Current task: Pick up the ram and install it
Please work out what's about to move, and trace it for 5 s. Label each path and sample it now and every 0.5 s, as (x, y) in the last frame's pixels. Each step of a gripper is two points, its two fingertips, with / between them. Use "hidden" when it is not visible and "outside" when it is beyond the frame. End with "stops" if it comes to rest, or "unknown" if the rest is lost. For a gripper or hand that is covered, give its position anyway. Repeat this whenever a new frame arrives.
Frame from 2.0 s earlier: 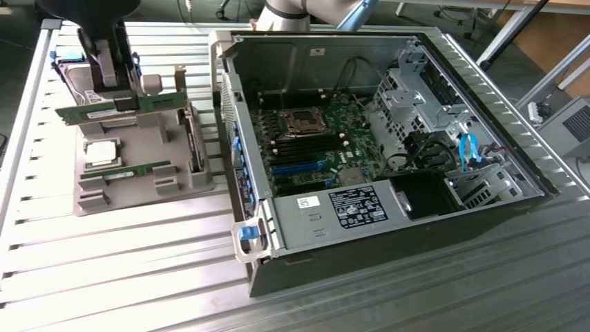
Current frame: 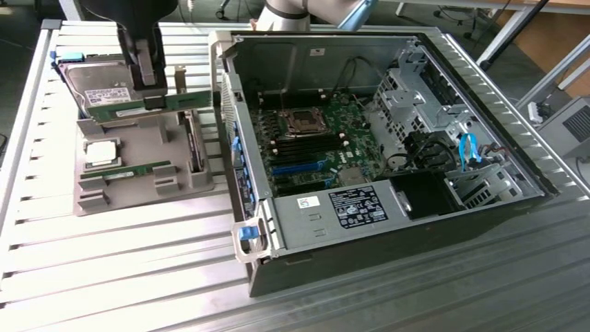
green RAM stick: (152, 106) (160, 106) (165, 105) (173, 105) (179, 104) (185, 104) (191, 104) (202, 103) (213, 103) (220, 102) (225, 102)
black two-finger gripper: (156, 107)/(155, 101) (164, 107)/(163, 100) (170, 106)/(169, 100) (177, 106)/(176, 100) (184, 106)/(183, 99) (189, 105)/(188, 99) (196, 105)/(195, 99) (206, 104)/(205, 98) (217, 104)/(216, 97) (224, 103)/(223, 97) (230, 103)/(229, 97)

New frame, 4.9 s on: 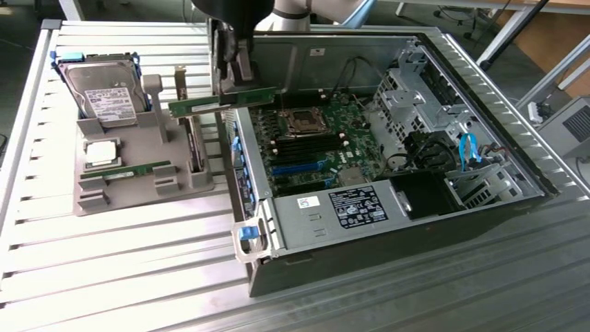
green RAM stick: (224, 102) (229, 102) (236, 101) (246, 101) (255, 100) (263, 99) (270, 99) (278, 98) (287, 98) (295, 98) (301, 97)
black two-finger gripper: (229, 103)/(228, 97) (234, 103)/(233, 96) (240, 102)/(240, 96) (249, 102)/(248, 95) (258, 102)/(257, 95) (266, 101)/(265, 95) (273, 101)/(272, 94) (281, 100)/(280, 94) (290, 99)/(289, 93) (297, 99)/(296, 93) (304, 98)/(303, 93)

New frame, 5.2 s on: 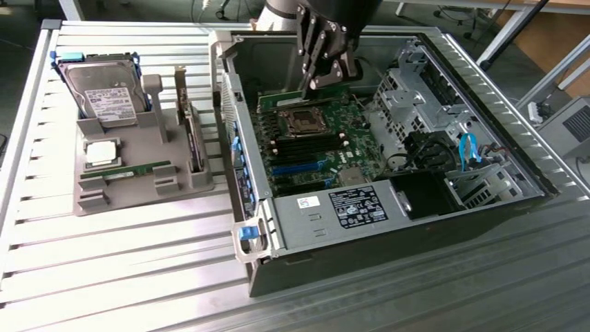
green RAM stick: (303, 97) (312, 96) (321, 96) (329, 96) (337, 95) (346, 95) (356, 94) (364, 93) (371, 93) (376, 92) (376, 92)
black two-finger gripper: (307, 98)/(306, 92) (316, 97)/(315, 92) (325, 97)/(324, 91) (333, 97)/(332, 91) (340, 96)/(340, 91) (350, 95)/(349, 90) (360, 95)/(359, 89) (369, 94)/(368, 89) (377, 94)/(376, 88) (382, 93)/(381, 88) (382, 93)/(381, 88)

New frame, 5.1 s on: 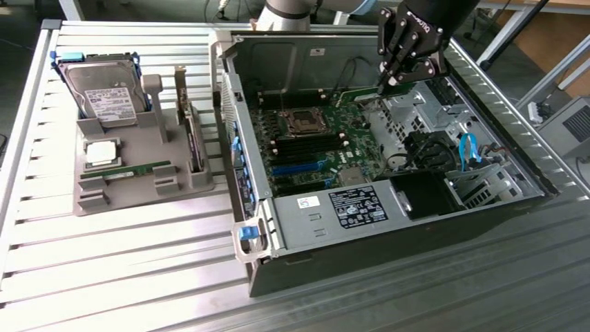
green RAM stick: (376, 92) (376, 93) (375, 93) (373, 94) (372, 95) (371, 96) (370, 97) (369, 98) (368, 100) stops
black two-finger gripper: (382, 93)/(381, 88) (382, 94)/(381, 88) (380, 94)/(380, 89) (378, 94)/(378, 89) (377, 95)/(377, 89) (376, 96)/(376, 90) (375, 97)/(375, 91) (374, 98)/(374, 93) (373, 100)/(373, 94) stops

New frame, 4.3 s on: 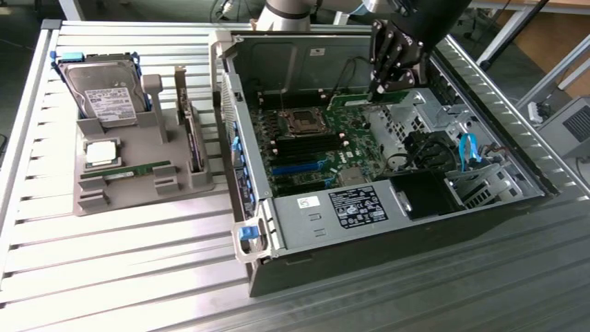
green RAM stick: (368, 101) (367, 102) (366, 104) (364, 106) (362, 109) (352, 118) (346, 123) (342, 124) (336, 127) (331, 130) (328, 131)
black two-finger gripper: (372, 101)/(372, 95) (371, 102)/(371, 97) (370, 104)/(370, 99) (369, 106)/(369, 101) (367, 110)/(367, 104) (357, 119)/(357, 113) (351, 124)/(351, 118) (347, 125)/(347, 120) (342, 128)/(342, 123) (336, 131)/(336, 125) (333, 132)/(333, 127)

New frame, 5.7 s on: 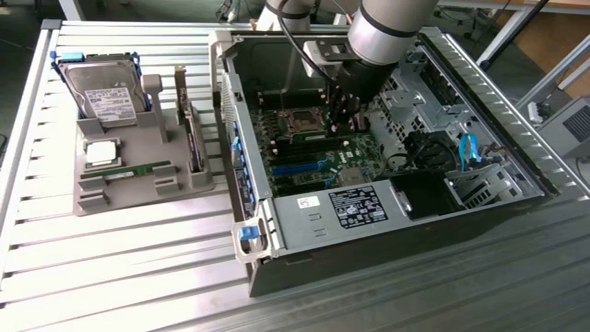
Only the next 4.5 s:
green RAM stick: (324, 134) (318, 134) (315, 135) (314, 137) (313, 138) stops
black two-finger gripper: (329, 135)/(329, 129) (324, 135)/(324, 130) (320, 136)/(320, 131) (319, 138)/(319, 132) (319, 139)/(319, 133) stops

